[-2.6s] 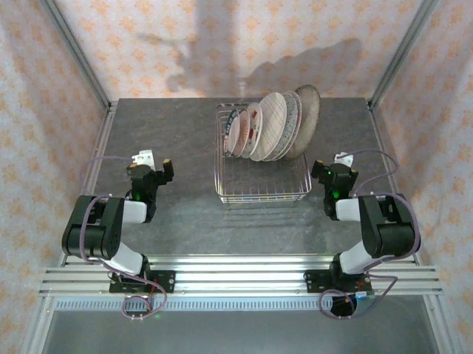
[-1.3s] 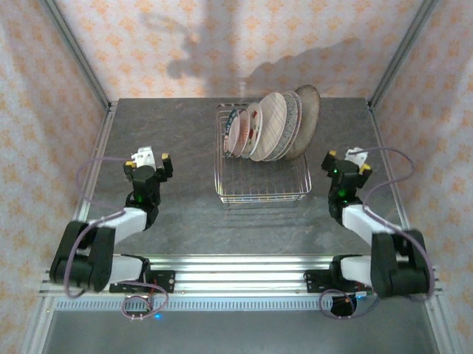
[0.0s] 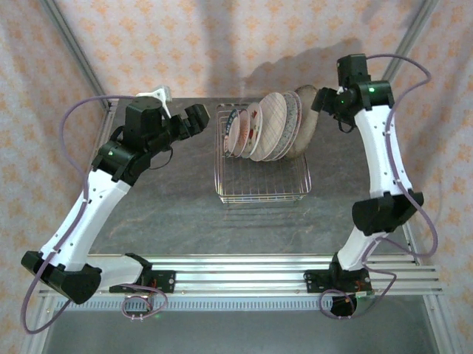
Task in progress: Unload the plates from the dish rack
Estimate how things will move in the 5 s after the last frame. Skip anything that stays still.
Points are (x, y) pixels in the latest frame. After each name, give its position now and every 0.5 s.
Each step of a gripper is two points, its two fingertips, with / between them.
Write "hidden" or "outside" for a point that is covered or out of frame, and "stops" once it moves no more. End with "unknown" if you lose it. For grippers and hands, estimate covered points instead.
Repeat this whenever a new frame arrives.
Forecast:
large speckled beige plate: (301, 122) (301, 122) (301, 122) (301, 122) (298, 122) (299, 117) (312, 108) (332, 97) (342, 90) (337, 85) (331, 79)
robot's left gripper: (177, 121)/(203, 111) (187, 112)/(209, 105) (189, 112)/(211, 105) (189, 111)/(211, 104) (189, 111)/(211, 104) (191, 110)/(212, 102) (192, 109)/(212, 100) (212, 105)/(230, 93) (251, 118)/(265, 102) (283, 133)/(293, 117) (294, 123)/(298, 108)
robot's right gripper: (320, 106)/(345, 116) (314, 113)/(327, 117) (311, 114)/(318, 116) (315, 115)/(317, 115) (313, 113)/(315, 113) (314, 110)/(316, 110) (327, 101)/(330, 101) (351, 93)/(353, 94) (366, 92)/(369, 93) (360, 90)/(362, 91) (353, 88)/(355, 90)

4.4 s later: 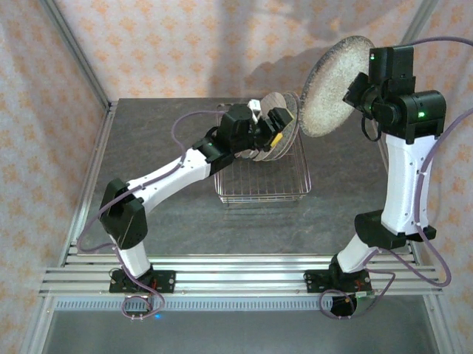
large speckled beige plate: (338, 86) (332, 80) (323, 78) (313, 77) (303, 76) (280, 97) (259, 83) (228, 68) (200, 67) (172, 76) (154, 105)
robot's left gripper: (281, 132)/(291, 117) (292, 124)/(297, 109) (296, 112)/(297, 103) (290, 100)/(290, 98) (281, 97)/(281, 95) (257, 116)/(258, 114) (238, 104)/(238, 102) (209, 91)/(209, 89) (184, 92)/(184, 90) (159, 102)/(159, 100) (145, 129)/(144, 127)
robot's right gripper: (360, 91)/(363, 92) (353, 89)/(355, 91) (348, 88)/(349, 91) (345, 84)/(346, 86) (338, 75)/(346, 89) (337, 71)/(351, 88) (314, 88)/(332, 100) (286, 88)/(304, 95) (254, 78)/(271, 85) (217, 77)/(231, 88) (201, 85)/(216, 96)

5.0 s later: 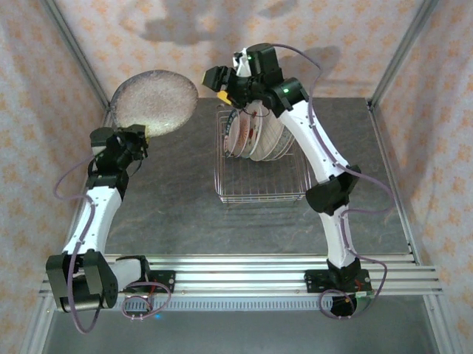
large speckled beige plate: (154, 104) (153, 116) (154, 125) (156, 128) (158, 125) (160, 126) (160, 124) (160, 126) stops
robot's left gripper: (145, 128)/(145, 126) (144, 139)/(143, 137) (145, 144)/(145, 142) (148, 144)/(148, 142) (150, 141)/(150, 140) (151, 143)/(151, 141) (150, 140)/(150, 133) (151, 145)/(151, 135) (152, 150)/(152, 139) (150, 153)/(151, 141) (143, 153)/(146, 135)
robot's right gripper: (202, 84)/(217, 95) (199, 115)/(215, 121) (203, 115)/(218, 120) (207, 112)/(222, 115) (207, 112)/(222, 115) (204, 109)/(219, 112) (202, 110)/(218, 112) (203, 109)/(219, 112) (204, 108)/(221, 111) (207, 108)/(224, 112) (224, 98)/(243, 101)

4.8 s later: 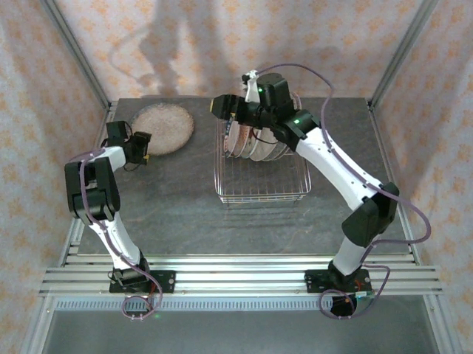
robot's left gripper: (147, 154)/(150, 139) (144, 141)/(149, 119) (190, 88)/(202, 70) (229, 109)/(246, 103) stops
robot's right gripper: (213, 106)/(230, 110) (258, 83)/(281, 87) (317, 85)/(335, 95) (302, 104)/(315, 108) (299, 107)/(309, 110) (300, 106)/(305, 108) (300, 107)/(304, 109) (301, 108)/(304, 109) (299, 108)/(302, 110) (300, 108)/(300, 108) (304, 104)/(304, 104)

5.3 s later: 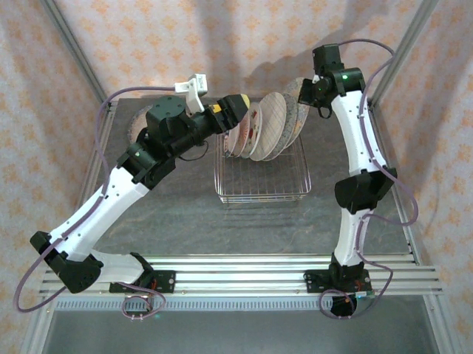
multicoloured patterned plate: (293, 115) (304, 106) (317, 101) (332, 93) (342, 86) (344, 86) (336, 89) (319, 83) (286, 76) (230, 70) (176, 76)
robot's left gripper: (229, 105)/(246, 98) (233, 103)/(249, 95) (263, 109)/(275, 95) (296, 135)/(305, 116) (313, 137)/(316, 117) (323, 127)/(322, 110) (315, 112)/(314, 108) (299, 101)/(299, 99) (269, 95)/(269, 94) (214, 88)/(214, 87) (159, 90)/(158, 89)
robot's right gripper: (309, 99)/(309, 99) (321, 94)/(321, 94) (339, 90)/(339, 90) (355, 85)/(355, 85) (369, 82)/(369, 82) (371, 88)/(371, 88) (366, 95)/(366, 95) (356, 95)/(356, 95) (314, 72)/(320, 83) (258, 57)/(267, 70) (226, 68)/(236, 80)

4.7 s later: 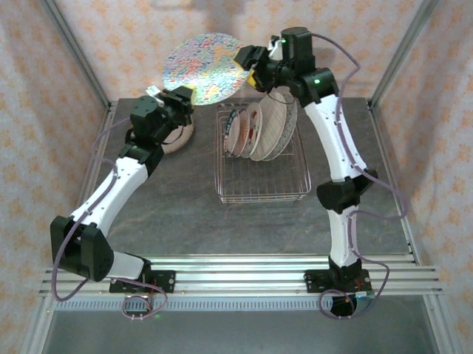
multicoloured patterned plate: (206, 69) (155, 80) (152, 96) (151, 110) (157, 119) (158, 122) (159, 125) (160, 126) stops
robot's left gripper: (193, 89)/(193, 88) (148, 100)/(147, 98) (142, 118)/(141, 116) (145, 125)/(145, 124) (150, 133)/(150, 132) (154, 141)/(154, 140) (151, 139)/(151, 138) (153, 142)/(153, 132) (150, 145)/(153, 131) (148, 150)/(153, 135) (146, 153)/(152, 138)
robot's right gripper: (234, 61)/(244, 74) (224, 80)/(237, 89) (230, 112)/(243, 111) (222, 123)/(239, 114) (218, 125)/(238, 113) (218, 125)/(238, 113) (218, 124)/(238, 112) (218, 123)/(238, 111) (218, 123)/(239, 112) (219, 122)/(240, 111) (223, 119)/(245, 110)

